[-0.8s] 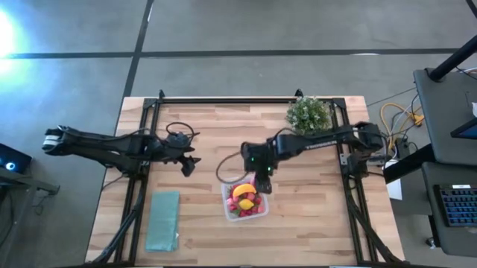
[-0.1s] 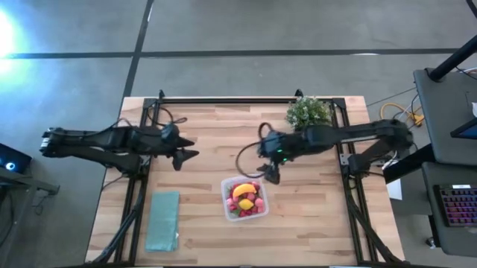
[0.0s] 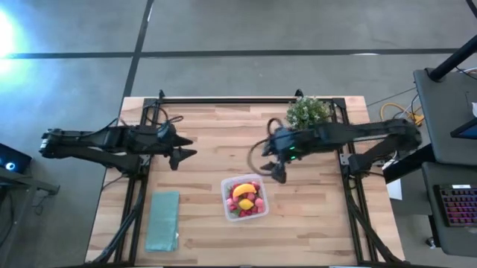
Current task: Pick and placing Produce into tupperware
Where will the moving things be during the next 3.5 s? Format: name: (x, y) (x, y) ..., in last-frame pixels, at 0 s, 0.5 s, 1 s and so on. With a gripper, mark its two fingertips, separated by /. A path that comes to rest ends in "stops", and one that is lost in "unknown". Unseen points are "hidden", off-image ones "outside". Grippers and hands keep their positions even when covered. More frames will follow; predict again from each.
robot's left gripper: (193, 142)/(196, 150) (192, 142)/(193, 152) (179, 139)/(178, 149) (178, 135)/(179, 144) (181, 137)/(185, 145) (183, 143)/(187, 151) stops
robot's right gripper: (260, 167)/(262, 155) (284, 172)/(284, 161) (297, 165)/(295, 156) (314, 156)/(311, 146) (308, 166)/(305, 156) (302, 170)/(299, 160) stops

